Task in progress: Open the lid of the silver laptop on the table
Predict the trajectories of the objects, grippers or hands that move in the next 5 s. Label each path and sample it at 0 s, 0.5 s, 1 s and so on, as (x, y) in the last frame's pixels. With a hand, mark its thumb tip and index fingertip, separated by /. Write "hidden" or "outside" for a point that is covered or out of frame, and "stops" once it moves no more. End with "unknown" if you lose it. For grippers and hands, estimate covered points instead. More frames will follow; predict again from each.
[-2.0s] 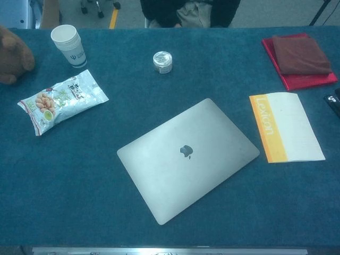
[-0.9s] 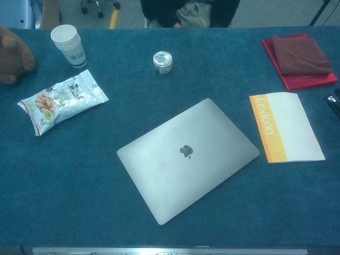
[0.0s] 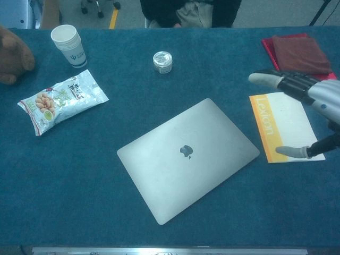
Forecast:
silver laptop: (187, 158) (187, 158) (187, 158) (187, 158) (187, 158) (186, 156) (184, 148) (182, 134) (183, 121) (184, 112) (184, 110)
right robot hand: (277, 150)/(250, 78) (230, 197)/(185, 131) (212, 217)/(162, 164) (197, 219)/(148, 174) (188, 216)/(141, 174) (183, 212)/(139, 171) (174, 199)/(137, 163) (165, 180)/(133, 147) (159, 161)/(130, 128) (166, 146)/(136, 110) (192, 136)/(153, 94)
human hand on the left: outside (174, 8)/(173, 16) outside outside outside (165, 14)/(155, 23) (166, 17)/(156, 26) (164, 19)/(156, 27) (159, 21)/(154, 28) (159, 22)/(155, 28) (162, 23)/(156, 28)
human hand on the right: outside outside outside outside (186, 25)/(192, 28) (174, 21)/(174, 27) (168, 23)/(170, 28) (171, 26)/(175, 29) (170, 24)/(174, 28) (166, 22)/(172, 28) (165, 23)/(172, 28)

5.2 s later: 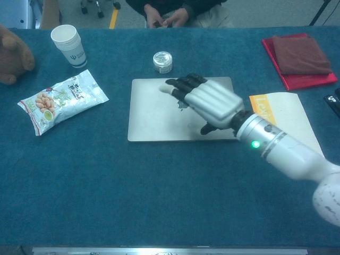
silver laptop: (184, 109) (184, 109) (184, 109) (184, 109) (184, 109) (177, 109) (169, 107) (159, 105) stops
right robot hand: (202, 132)/(160, 88) (252, 116)/(218, 72) (259, 117)/(231, 79) (249, 121)/(221, 85) (242, 121)/(214, 87) (235, 121)/(206, 88) (225, 120)/(196, 89) (215, 117)/(187, 86) (213, 118)/(183, 84) (201, 133)/(162, 91) (165, 139)/(135, 103)
human hand on the right: (164, 23)/(172, 28) (168, 25)/(174, 28) (167, 26)/(173, 28) (166, 25)/(173, 28) (166, 25)/(173, 28) (168, 26)/(174, 28) (170, 26)/(176, 29) (175, 26)/(178, 29) (174, 26)/(178, 29) stops

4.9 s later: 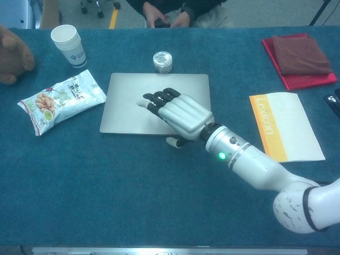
silver laptop: (157, 104) (157, 104) (157, 104) (157, 102) (155, 98) (154, 96) stops
right robot hand: (167, 140)/(137, 103) (157, 138)/(128, 103) (153, 136)/(125, 101) (150, 130)/(124, 100) (146, 117)/(119, 90) (143, 106)/(115, 78) (142, 101)/(114, 72) (142, 98)/(113, 70) (142, 96)/(113, 68) (142, 95)/(113, 67) (143, 92)/(114, 62)
left robot hand: outside outside outside outside outside outside (16, 175)/(54, 124) (35, 174)/(75, 128) (61, 169)/(103, 130) (75, 159)/(115, 124) (80, 155)/(117, 121)
human hand on the left: (167, 22)/(154, 28) (165, 23)/(154, 28) (165, 23)/(154, 28) (151, 23)/(144, 28) outside outside outside outside outside outside outside
human hand on the right: (172, 26)/(177, 29) (172, 26)/(177, 29) (171, 26)/(177, 29) (166, 21)/(175, 28) (195, 23)/(205, 28) (215, 26)/(223, 28) (214, 26)/(220, 29) outside outside outside outside

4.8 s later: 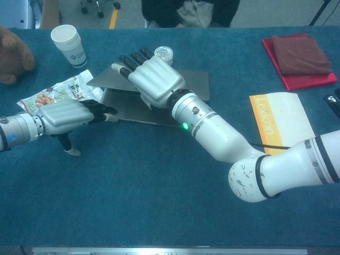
silver laptop: (154, 94) (155, 92) (155, 89) (156, 85) (156, 79) (157, 71) (159, 65) (160, 63) stops
right robot hand: (141, 95)/(112, 66) (147, 85)/(119, 55) (156, 69)/(130, 37) (163, 56)/(139, 23) (171, 44)/(148, 9) (187, 26)/(166, 1) (204, 10)/(186, 0) (215, 3)/(197, 0) (212, 0)/(197, 0) (257, 14)/(236, 0) outside
left robot hand: (80, 154)/(117, 120) (80, 155)/(117, 122) (79, 154)/(118, 122) (78, 152)/(118, 121) (80, 150)/(117, 120) (80, 150)/(117, 119) (81, 150)/(117, 119) (82, 150)/(117, 119) (79, 144)/(114, 110) (52, 126)/(76, 81) outside

